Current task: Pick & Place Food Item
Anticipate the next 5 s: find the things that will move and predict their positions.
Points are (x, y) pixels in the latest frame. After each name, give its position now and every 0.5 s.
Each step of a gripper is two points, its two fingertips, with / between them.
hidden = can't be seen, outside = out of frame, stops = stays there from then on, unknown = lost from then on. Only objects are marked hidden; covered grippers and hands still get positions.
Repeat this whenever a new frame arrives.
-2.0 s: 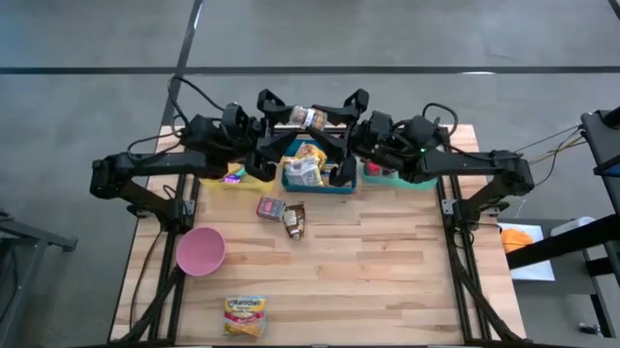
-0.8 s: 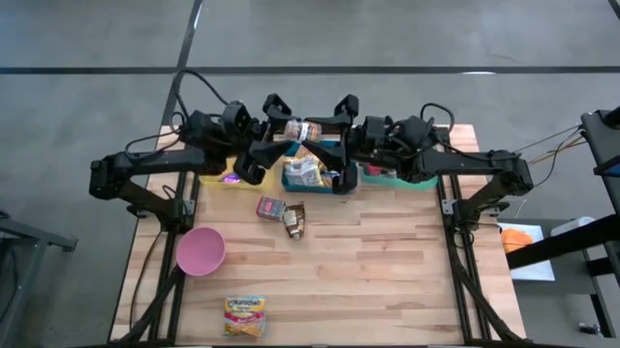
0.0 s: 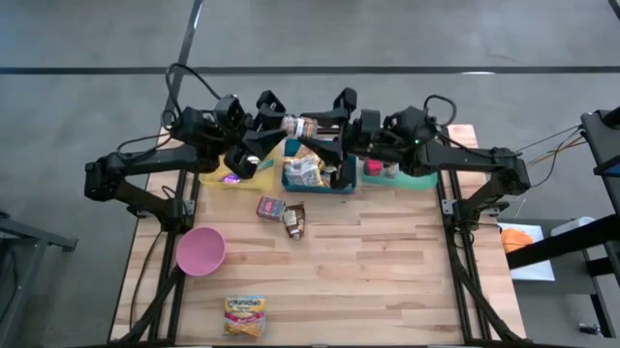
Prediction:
clear spice jar with white label: (299, 127) (299, 128) (294, 138) (293, 145) (292, 152) (290, 150) (290, 152) (289, 153) stops
robot's left gripper: (296, 116)/(290, 129) (300, 122)/(293, 137) (299, 132)/(290, 150) (292, 146)/(285, 155) (294, 149)/(283, 165) (295, 153)/(285, 170) (289, 146)/(282, 164) (289, 144)/(282, 162) (293, 149)/(286, 164) (289, 159)/(286, 165) (291, 154)/(282, 170)
robot's right gripper: (298, 138)/(300, 121) (296, 139)/(298, 122) (292, 148)/(293, 132) (291, 156)/(291, 140) (290, 157)/(290, 141) (290, 155)/(291, 139) (290, 158)/(291, 144) (291, 159)/(292, 144) (290, 162)/(290, 147) (290, 164)/(290, 149) (289, 168)/(289, 153)

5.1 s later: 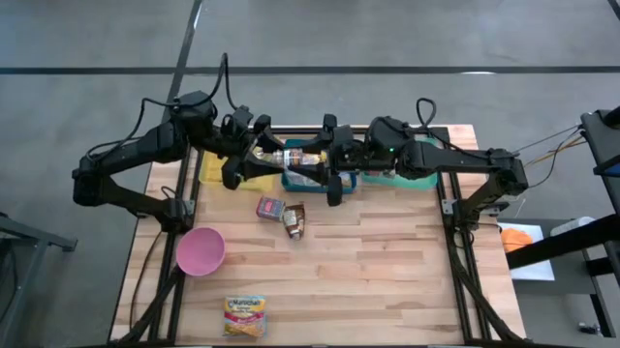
robot's right gripper: (288, 168)/(288, 153) (289, 167)/(289, 152) (289, 167)/(289, 152) (289, 179)/(289, 154) (295, 179)/(298, 154) (303, 176)/(307, 151) (302, 181)/(304, 155) (297, 178)/(299, 157) stops

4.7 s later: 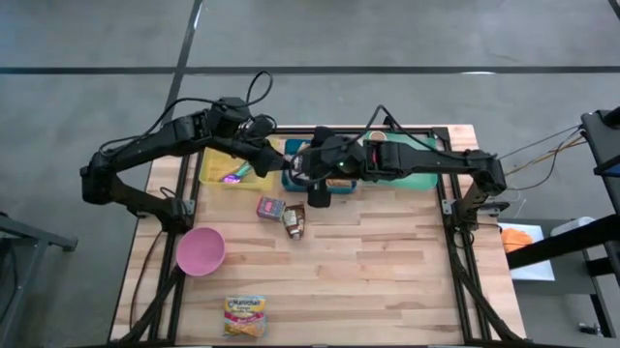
clear spice jar with white label: (297, 162) (297, 162) (298, 163) (298, 163) (299, 160) (303, 149) (309, 127) (305, 125) (301, 130) (295, 134) (291, 136)
robot's left gripper: (289, 162)/(292, 166) (289, 162)/(292, 166) (288, 160)/(292, 165) (289, 161)/(293, 165) (290, 158)/(295, 165) (290, 138)/(292, 152) (293, 119)/(290, 135) (294, 116)/(293, 134) (302, 119)/(298, 137) (308, 121)/(303, 139) (306, 124)/(302, 140)
robot's right gripper: (294, 178)/(297, 155) (295, 175)/(296, 160) (294, 178)/(295, 157) (294, 173)/(296, 159) (295, 171)/(297, 157) (297, 158)/(301, 144) (304, 137)/(310, 124) (299, 136)/(305, 123) (296, 142)/(301, 129) (287, 151)/(291, 137) (285, 146)/(289, 132)

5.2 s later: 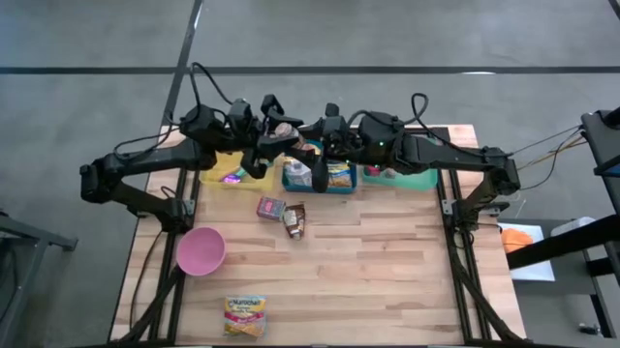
clear spice jar with white label: (291, 136) (290, 137) (290, 137) (291, 133) (292, 136) (292, 139) (291, 141) (290, 142) (287, 150) (285, 172) (292, 189)
robot's left gripper: (306, 127)/(302, 142) (306, 129)/(301, 143) (311, 128)/(299, 150) (308, 124)/(300, 146) (305, 121)/(297, 146) (302, 129)/(297, 144) (304, 129)/(299, 144) (301, 129)/(295, 143) (299, 142)/(292, 155) (293, 179)/(284, 185) (305, 195)/(297, 198)
robot's right gripper: (285, 147)/(289, 133) (285, 147)/(288, 133) (285, 145)/(288, 130) (285, 148)/(288, 133) (285, 151)/(287, 136) (284, 158)/(285, 143) (283, 160)/(284, 145) (283, 171)/(284, 143) (288, 173)/(292, 146) (323, 192)/(318, 163) (327, 206)/(315, 178)

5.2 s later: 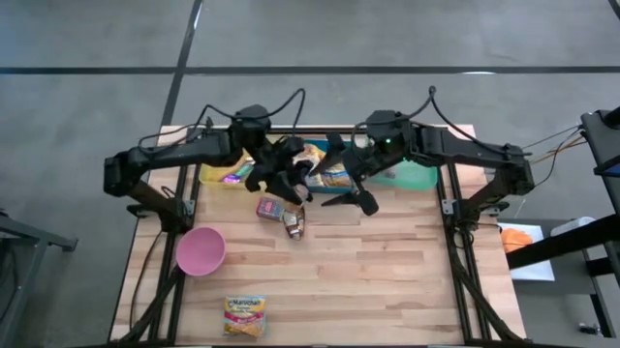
clear spice jar with white label: (297, 195) (310, 199) (312, 197) (314, 195) (324, 186) (329, 181) (348, 165) (371, 148) (394, 136) (398, 140) (398, 148)
robot's left gripper: (310, 201)/(300, 204) (323, 205)/(314, 207) (326, 203)/(320, 204) (327, 200)/(321, 201) (326, 200)/(319, 201) (328, 191)/(316, 191) (308, 154)/(300, 162) (275, 133)/(272, 150) (265, 144)/(260, 157) stops
robot's right gripper: (323, 206)/(311, 179) (327, 210)/(313, 184) (322, 210)/(310, 184) (317, 199)/(312, 186) (317, 196)/(312, 183) (321, 194)/(316, 181) (337, 172)/(337, 159) (369, 152)/(373, 143) (392, 146)/(400, 142) (393, 146)/(401, 142) (398, 149)/(406, 147)

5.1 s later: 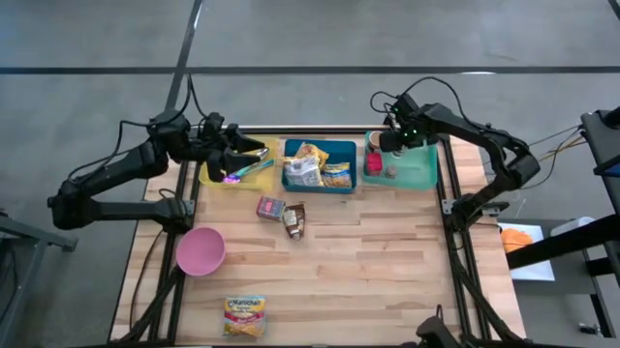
clear spice jar with white label: (398, 150) (394, 156) (391, 159) (389, 159) (389, 159) hidden (389, 159) stops
robot's left gripper: (265, 146)/(260, 159) (265, 146)/(260, 159) (265, 146)/(260, 159) (265, 148)/(260, 161) (264, 157)/(260, 169) (252, 203)/(248, 219) (246, 258)/(239, 277) (257, 286)/(248, 305) (264, 297)/(257, 317) (257, 314)/(253, 321) (253, 320)/(253, 320)
robot's right gripper: (395, 148)/(403, 146) (391, 153)/(399, 152) (386, 157)/(396, 155) (384, 159)/(394, 155) (385, 155)/(397, 152) (370, 176)/(380, 168) (361, 190)/(371, 182) (357, 224)/(362, 213) (374, 220)/(378, 208) (368, 229)/(373, 217) (370, 233)/(374, 221)

